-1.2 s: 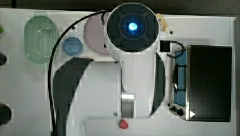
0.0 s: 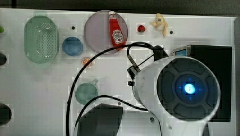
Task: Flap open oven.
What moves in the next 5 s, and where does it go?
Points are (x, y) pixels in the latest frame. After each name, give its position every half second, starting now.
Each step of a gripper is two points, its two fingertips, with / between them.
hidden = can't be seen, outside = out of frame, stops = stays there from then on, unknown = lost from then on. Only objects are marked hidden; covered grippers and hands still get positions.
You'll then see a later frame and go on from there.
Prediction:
blue oven door with black handle: (180, 78) (180, 78) (180, 78) (180, 78) (180, 78) (179, 78) (173, 78) (166, 77) (160, 77) stops
gripper: (143, 91)/(138, 83) (160, 96)/(155, 90) (179, 94)/(172, 90) (189, 88)/(182, 86) (184, 81)/(178, 80) (184, 79)/(177, 78) (178, 77)/(172, 77) (161, 74)/(155, 75) (146, 78)/(141, 79) (140, 75)/(136, 75) (133, 65)/(128, 62)

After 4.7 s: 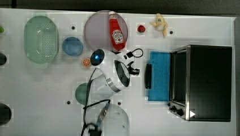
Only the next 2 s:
gripper: (136, 73)/(131, 72) (132, 57)/(126, 53) (137, 75)/(131, 69) (142, 81)/(136, 74) (140, 82)/(135, 76)

